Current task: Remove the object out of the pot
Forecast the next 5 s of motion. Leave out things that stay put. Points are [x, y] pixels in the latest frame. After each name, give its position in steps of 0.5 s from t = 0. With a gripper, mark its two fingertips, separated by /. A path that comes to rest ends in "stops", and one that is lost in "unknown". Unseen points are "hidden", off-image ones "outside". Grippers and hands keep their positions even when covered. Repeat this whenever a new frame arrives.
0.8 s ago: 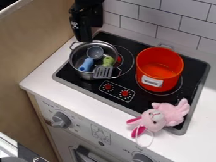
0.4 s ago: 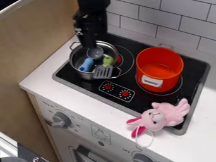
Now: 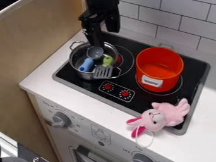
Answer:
black robot gripper: [100, 47]/[114, 32] [105, 49]/[116, 32] [112, 52]/[115, 34] [115, 57]/[103, 40] [107, 52]/[92, 35] [99, 47]/[81, 30] [97, 49]/[75, 32] [101, 60]/[79, 45] [100, 65]/[78, 50] [97, 68]/[76, 55] [94, 71]/[74, 59]

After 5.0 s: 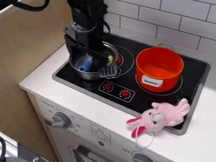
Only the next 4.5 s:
blue-handled toy ladle: [91, 59] [91, 59] [90, 58] [89, 58] [86, 47] [87, 40] [98, 48] [105, 65] [112, 83] [117, 97]
green-handled toy spatula: [108, 66] [110, 65] [110, 64] [103, 68] [101, 69] stops
black robot gripper: [94, 71]/[74, 59] [94, 71]/[75, 61] [94, 70]/[78, 64] [91, 68]/[79, 63] [86, 56]/[76, 51] [86, 47]/[75, 41] [99, 55]/[86, 49] [107, 74]/[93, 68] [114, 92]/[100, 86] [120, 107]/[106, 101]

